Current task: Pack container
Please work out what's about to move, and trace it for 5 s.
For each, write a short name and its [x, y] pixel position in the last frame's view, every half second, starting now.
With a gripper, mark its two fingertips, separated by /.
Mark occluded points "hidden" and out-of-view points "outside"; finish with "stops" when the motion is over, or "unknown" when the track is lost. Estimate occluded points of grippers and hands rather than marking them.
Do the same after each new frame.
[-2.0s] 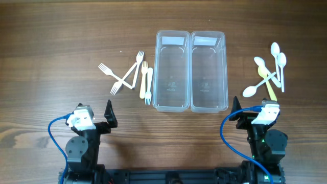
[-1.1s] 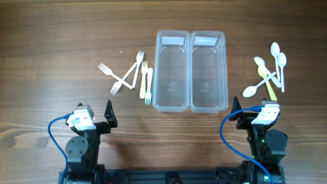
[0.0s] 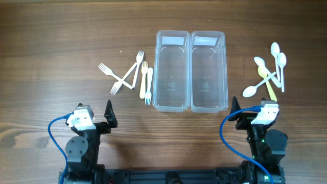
white plastic spoon: [258, 85] [258, 85] [258, 85] [258, 85] [258, 85] [256, 82] [248, 66] [222, 63] [199, 76] [196, 78] [196, 78]
robot's left gripper: [82, 105]/[108, 101] [90, 101]/[115, 101] [89, 78]/[116, 74] [96, 80]/[121, 76] [96, 84]/[121, 79] stops
robot's right gripper: [235, 98]/[261, 99] [231, 97]/[255, 95] [235, 68]/[261, 71] [250, 67]/[273, 77] [251, 76]/[263, 90] [256, 83]/[260, 87] [263, 78]/[264, 79] [218, 62]/[219, 62] [201, 67]/[212, 67] [274, 59]/[287, 67] [261, 78]/[273, 80]

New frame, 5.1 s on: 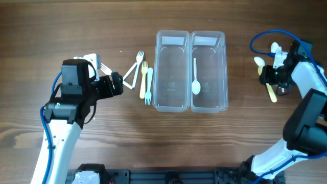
yellow plastic spoon: [267, 83] [266, 86] [252, 76] [226, 63] [206, 77] [202, 80] stops
wide-handled white spoon: [267, 72] [268, 71] [269, 71] hidden hidden [269, 71] [269, 71] [265, 75] [263, 81] [260, 70] [233, 65]
robot's right gripper: [261, 79]/[273, 81] [265, 84]/[266, 84] [261, 67]/[261, 67] [215, 68]/[215, 68] [217, 51]/[231, 52] [265, 54]/[279, 54] [259, 62]/[271, 61] [259, 72]/[268, 72] [259, 85]/[261, 86] [256, 83]/[257, 84] [221, 57]/[222, 57]

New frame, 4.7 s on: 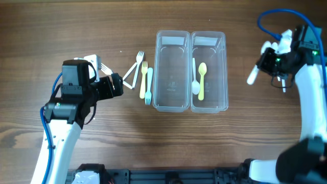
wide-handled white spoon: [259, 62] [216, 66] [213, 74] [213, 74] [213, 74] [213, 74] [213, 74] [213, 74] [214, 74] [215, 74] [217, 74]
white plastic spoon: [283, 70] [283, 70] hidden [283, 70] [283, 70] [283, 71] [287, 77] [236, 57] [216, 58] [207, 65] [200, 72]
robot's right gripper: [258, 64]/[259, 65] [210, 67]/[212, 67] [233, 38]/[247, 40] [290, 62]/[300, 69] [285, 69]/[293, 73] [282, 75]/[287, 77] [282, 82]/[283, 83] [239, 51]/[240, 51] [204, 68]/[214, 68] [277, 45]/[290, 49] [269, 59]/[281, 61]

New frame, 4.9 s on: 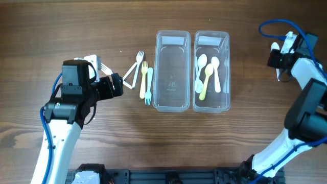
white plastic spoon: [276, 59] [268, 54] [260, 49] [252, 44] [223, 70] [212, 80] stops
white plastic fork: [114, 76] [114, 76] [114, 76] [114, 76] [114, 76] [114, 76] [114, 76] [114, 76] [113, 74] [121, 51] [173, 59]
robot's left gripper: [96, 85]/[121, 80] [96, 85]/[121, 80] [96, 85]/[121, 80] [96, 83]/[121, 79] [96, 83]/[121, 79] [88, 77]/[114, 72] [102, 74]/[119, 68] [109, 81]/[118, 72] [112, 79]/[113, 79] [118, 47]/[118, 47] [174, 55]/[175, 55]
robot's right gripper: [270, 58]/[282, 60] [270, 62]/[278, 64] [268, 72]/[268, 73] [246, 52]/[247, 52] [207, 69]/[214, 70] [270, 50]/[288, 60] [281, 53]/[302, 69] stops

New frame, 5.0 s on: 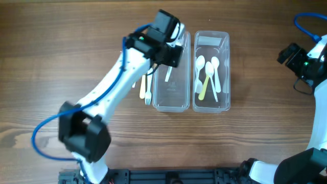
white plastic fork: [173, 59] [174, 72] [175, 75] stops
white plastic fork: hidden [121, 82] [121, 82] [121, 82] [120, 81] [137, 70] [167, 61] [174, 76] stops
robot's left gripper: [174, 55]/[175, 55] [164, 54]/[179, 58] [111, 66]/[125, 70] [117, 74]/[126, 76] [121, 81]/[122, 81] [135, 50]/[135, 51] [173, 66]/[178, 66] [133, 51]/[148, 52] [124, 61]/[134, 63] [130, 68]/[141, 71] [136, 72]/[136, 72]

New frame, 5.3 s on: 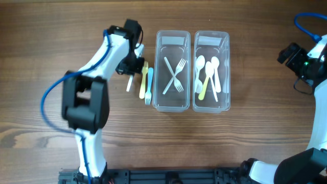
white plastic fork: [175, 75] [175, 75] [175, 75] [175, 76] [178, 76] [182, 77] [182, 77] [182, 77] [182, 77] [185, 77] [186, 78]
white plastic fork: [174, 76] [174, 76] [174, 75] [174, 76] [176, 76] [180, 77] [180, 77] [180, 77] [180, 77] [182, 78] [184, 78]
white plastic fork: [133, 72] [165, 64] [168, 72] [161, 75] [164, 76] [169, 76] stops
yellow plastic fork: [144, 80] [144, 80] [144, 80] [144, 80] [144, 80] [143, 80] [142, 81] [141, 82] [158, 68] [172, 69] [174, 76]
clear plastic container: [172, 71] [172, 71] [172, 71] [172, 71] [175, 72] [180, 73] stops
robot's left gripper: [133, 74]/[133, 74] [171, 57]/[172, 57] [157, 60]/[173, 61] [125, 65]/[137, 66] [140, 77]/[151, 79] [138, 80]/[149, 82] [140, 78]/[149, 80] [141, 80]/[145, 81] [147, 62]/[147, 62] [174, 65]/[180, 66] [126, 52]/[144, 52]

